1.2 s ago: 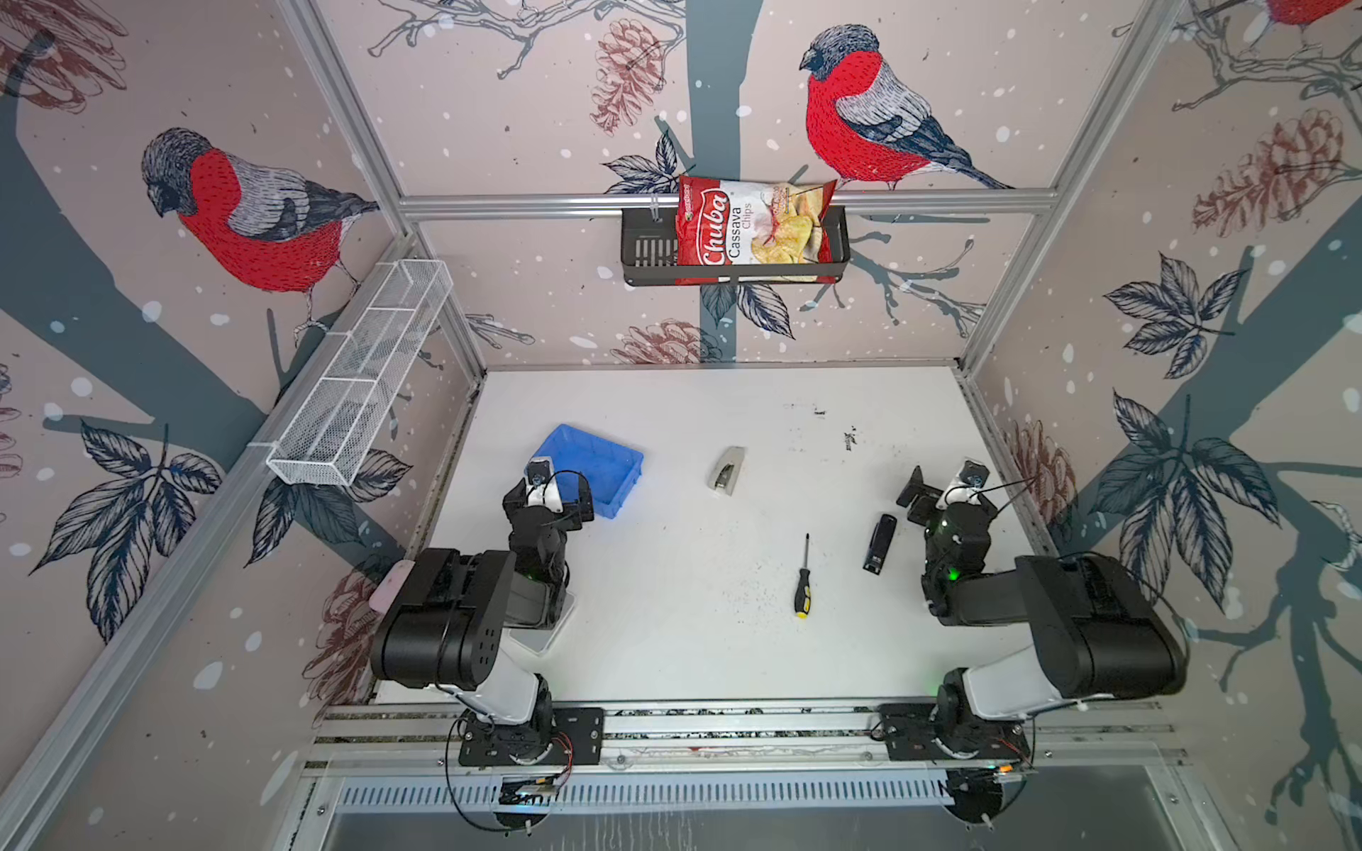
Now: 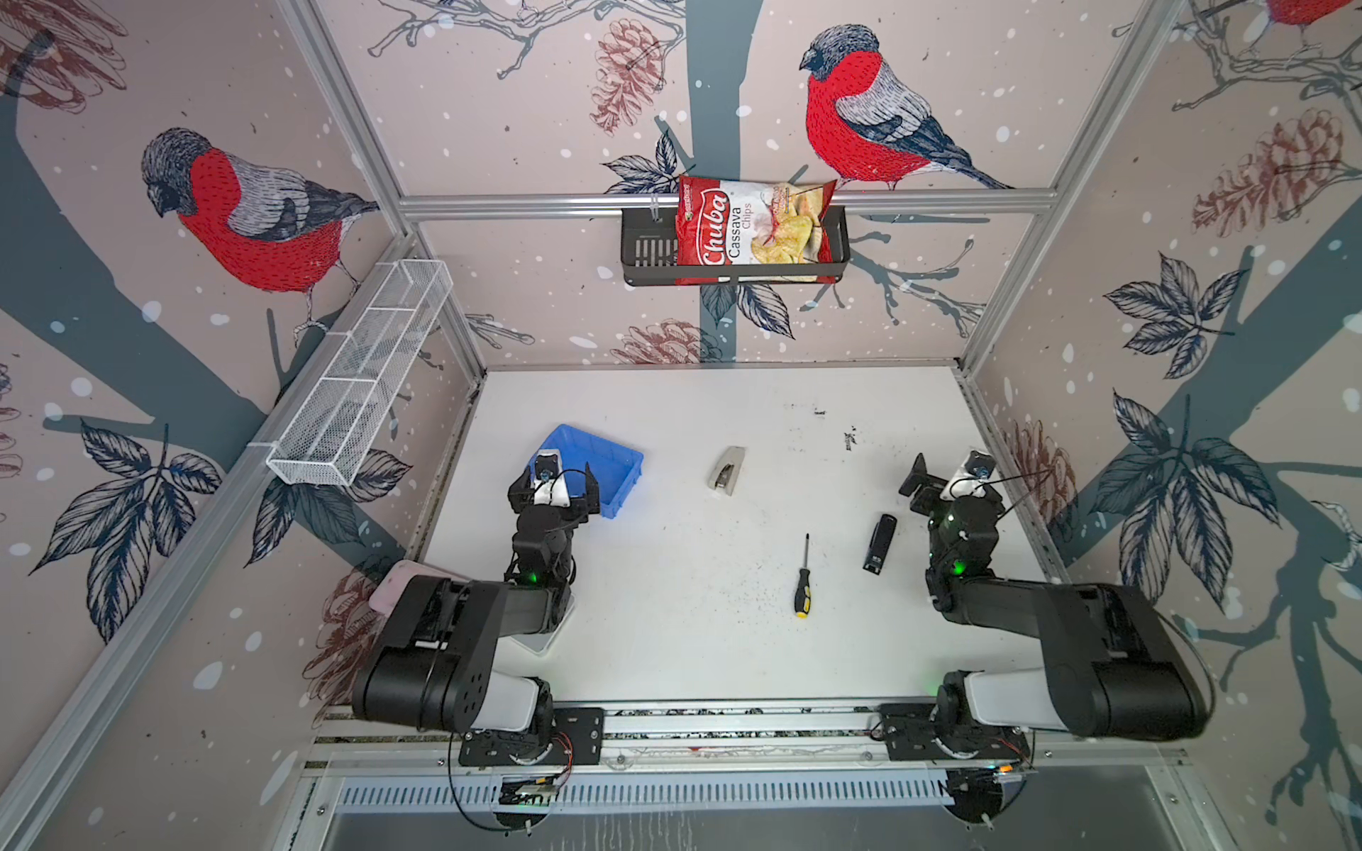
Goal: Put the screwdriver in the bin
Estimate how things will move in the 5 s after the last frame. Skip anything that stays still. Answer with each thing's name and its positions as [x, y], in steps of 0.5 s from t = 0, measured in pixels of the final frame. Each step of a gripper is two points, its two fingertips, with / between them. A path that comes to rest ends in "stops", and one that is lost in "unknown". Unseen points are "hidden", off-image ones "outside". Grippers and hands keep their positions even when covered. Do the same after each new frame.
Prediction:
black and yellow screwdriver: [802, 581] [802, 581] [802, 581] [802, 581] [802, 581] [802, 581] [796, 578] [777, 575] [764, 537] [745, 487] [690, 457]
left gripper: [524, 472]/[589, 466] [566, 460]/[633, 458] [639, 456]/[696, 458] [731, 476]/[779, 481] [763, 526]/[819, 534] [768, 567]/[818, 579] [777, 574]/[806, 582] [764, 573]/[786, 581] [752, 541]/[774, 548] [733, 498]/[755, 502] [680, 469]/[702, 470]
right gripper: [919, 453]/[983, 466] [911, 453]/[977, 459] [896, 477]/[956, 463] [880, 525]/[929, 479] [882, 548]/[927, 488] [886, 557]/[930, 496] [887, 560]/[931, 499] [887, 560]/[932, 500] [880, 547]/[927, 493] [857, 528]/[906, 478] [796, 527]/[836, 471]

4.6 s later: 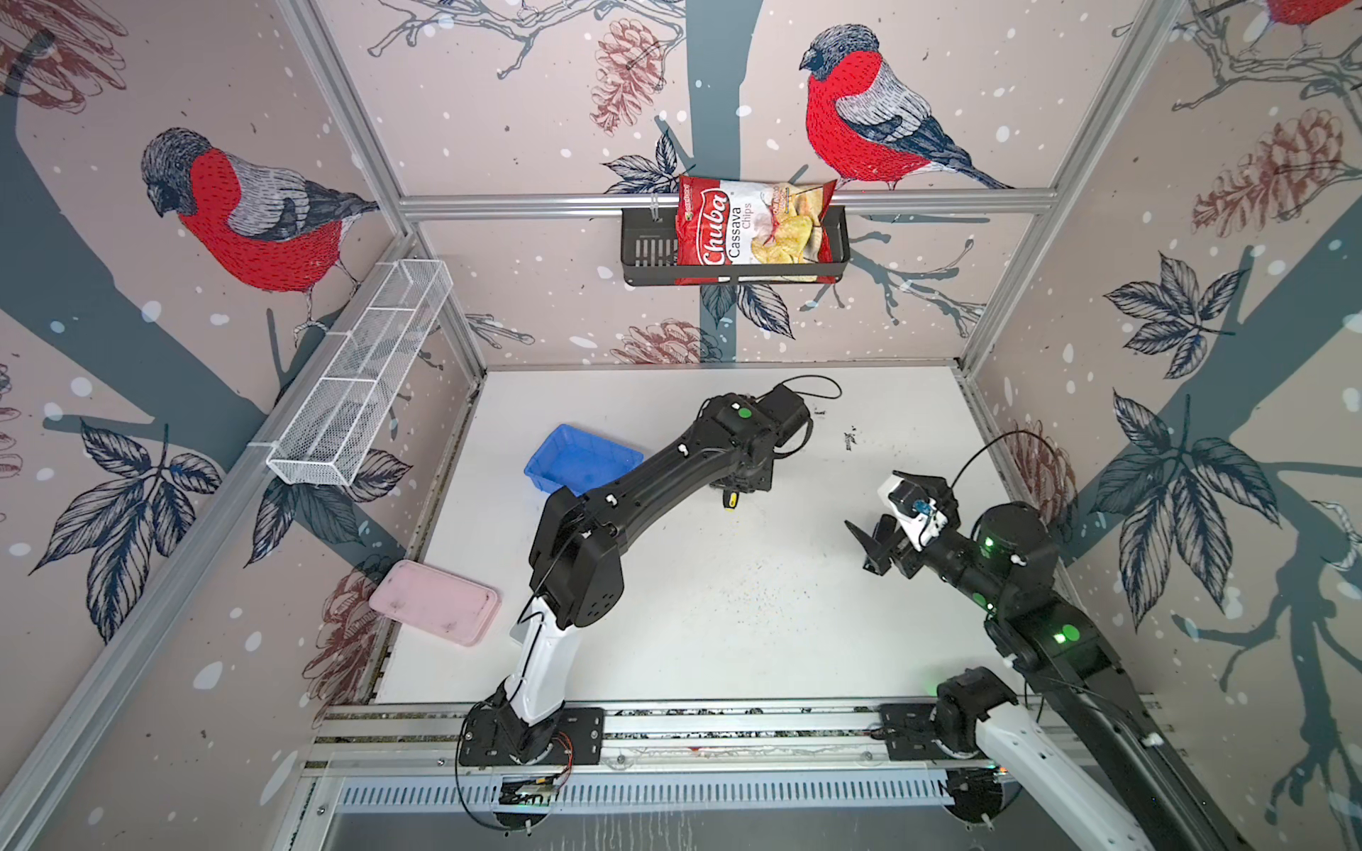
black and yellow screwdriver: [736, 472] [673, 451] hidden [602, 453] [602, 459] stops
left gripper: [723, 485]/[747, 487] [664, 464]/[685, 464] [613, 464]/[632, 457] [593, 465]/[609, 453] [598, 472]/[612, 458] [599, 481]/[615, 462] [583, 471]/[615, 444] [552, 441]/[606, 427] [514, 474]/[584, 460] [516, 484]/[583, 476] [515, 485]/[581, 479]
right gripper: [845, 521]/[894, 472] [779, 530]/[815, 470] [734, 522]/[763, 457] [713, 519]/[738, 451] [714, 521]/[739, 453] [715, 523]/[741, 455] [725, 520]/[751, 454] [784, 488]/[825, 445] [880, 468]/[941, 466] [911, 475]/[975, 484] [911, 472]/[975, 483]

